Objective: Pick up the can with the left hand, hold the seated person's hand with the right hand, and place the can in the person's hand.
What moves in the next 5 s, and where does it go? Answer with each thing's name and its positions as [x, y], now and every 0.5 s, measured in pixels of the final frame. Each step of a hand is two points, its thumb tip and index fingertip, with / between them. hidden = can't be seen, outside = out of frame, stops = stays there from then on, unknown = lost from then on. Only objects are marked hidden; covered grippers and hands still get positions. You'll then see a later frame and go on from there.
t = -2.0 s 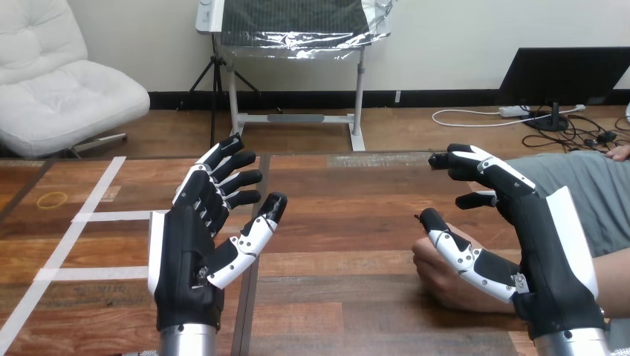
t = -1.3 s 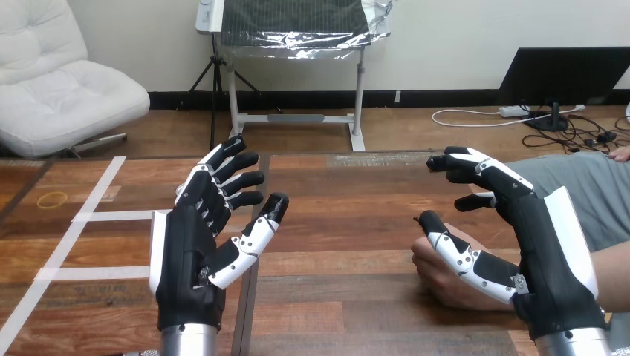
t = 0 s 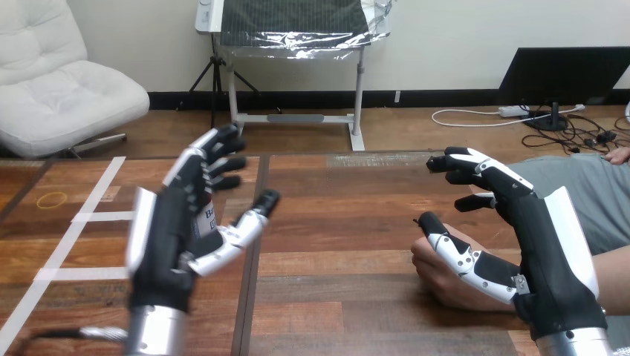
left robot hand: [275, 193]/[235, 128] [222, 160]/[191, 95] [223, 154]/[195, 92] [223, 148]/[200, 89] [242, 156]/[221, 102] [265, 158]/[239, 104] [278, 156]/[248, 97] [282, 158]/[247, 87] [285, 169]/[249, 93] [282, 178]/[251, 102] [278, 190]/[245, 116]
right robot hand: [420, 215]/[427, 164] [420, 216]/[427, 165] [419, 216]/[426, 167] [418, 216]/[425, 168] [419, 219]/[425, 170] [423, 221]/[428, 173] [424, 223]/[430, 175] [424, 226]/[430, 177] [423, 229]/[429, 180] [423, 232]/[428, 182] [422, 235]/[427, 184]

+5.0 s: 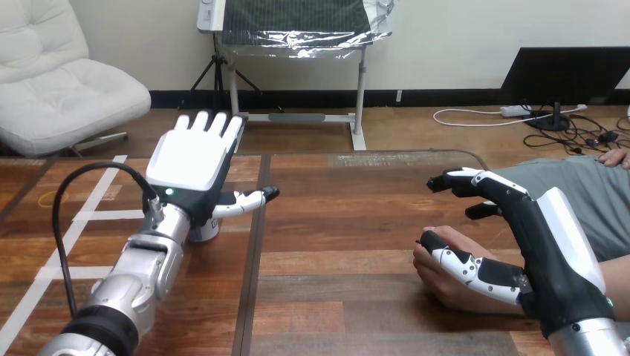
left robot hand: [278, 190]/[245, 116] [273, 205]/[237, 139] [262, 219]/[222, 159] [256, 223]/[216, 164] [255, 228]/[215, 169] [256, 231]/[215, 174] [257, 236]/[217, 178] [258, 237]/[217, 179] [260, 238]/[219, 180] [261, 241]/[222, 182] [264, 246]/[228, 185]
right robot hand: [422, 235]/[427, 184] [421, 237]/[426, 186] [421, 239]/[426, 188] [420, 241]/[424, 190] [421, 241]/[424, 191] stops

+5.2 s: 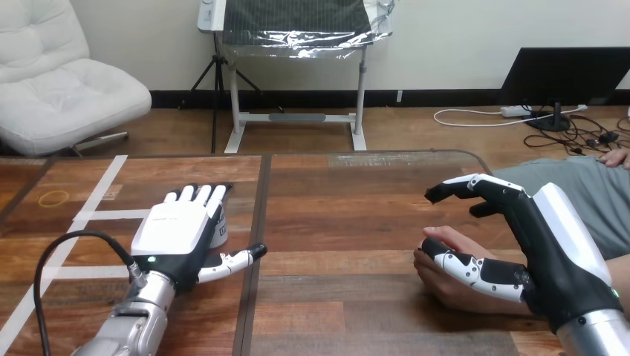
red and white can: [209, 218] [210, 218] [210, 218] [210, 218] [210, 218] [208, 219] [208, 219] [211, 220] [213, 220] [216, 224] [217, 229]
left robot hand: [266, 248]/[230, 186] [269, 250]/[234, 186] [271, 250]/[237, 185] [269, 251]/[236, 186] [268, 254]/[236, 189] [266, 258]/[234, 193] [264, 259]/[232, 194] [266, 264]/[235, 197] [268, 269]/[237, 200] [270, 275]/[240, 205] [272, 282]/[242, 209]

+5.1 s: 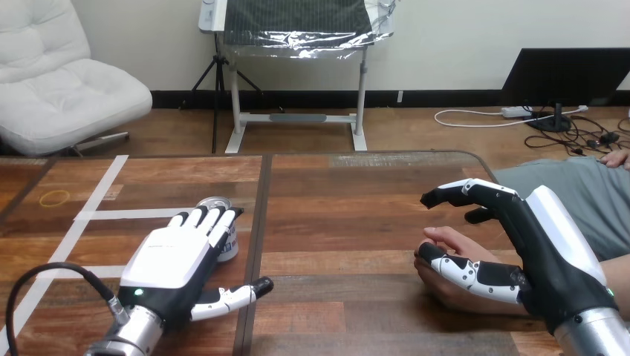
left robot hand: [273, 283]/[242, 210] [278, 287]/[249, 213] [281, 290]/[252, 216] [281, 291]/[252, 215] [281, 289]/[252, 213] [282, 282]/[252, 204] [281, 270]/[249, 190] [280, 253]/[240, 166] [277, 234]/[229, 143] [268, 210]/[211, 128] [260, 201]/[198, 129]

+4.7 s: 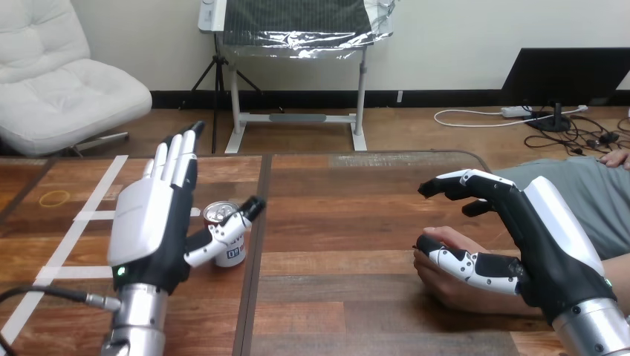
left robot hand: [263, 201]/[202, 123] [258, 202]/[196, 133] [261, 202]/[195, 141] [263, 203]/[195, 149] [268, 205]/[201, 156] [273, 207]/[209, 163] [278, 210]/[217, 170] [280, 213]/[225, 177] [279, 219]/[236, 187] [278, 225]/[238, 193] [276, 227]/[238, 194]
right robot hand: [416, 239]/[418, 191] [416, 239]/[418, 191] [416, 240]/[417, 192] [416, 242]/[417, 193] [415, 244]/[416, 195] [414, 247]/[415, 197] [414, 250]/[415, 200] stops

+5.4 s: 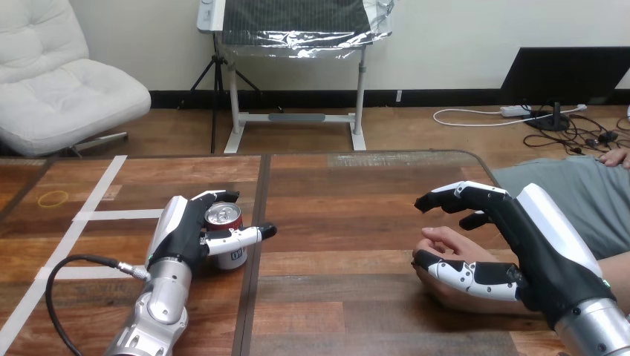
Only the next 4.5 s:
left robot hand: [276, 229]/[238, 196] [275, 232]/[238, 196] [268, 234]/[233, 196] [261, 245]/[228, 200] [254, 257]/[224, 206] [250, 263]/[221, 211] [247, 266]/[218, 215] [245, 268]/[216, 218] [247, 269]/[218, 219] [248, 263]/[216, 219]

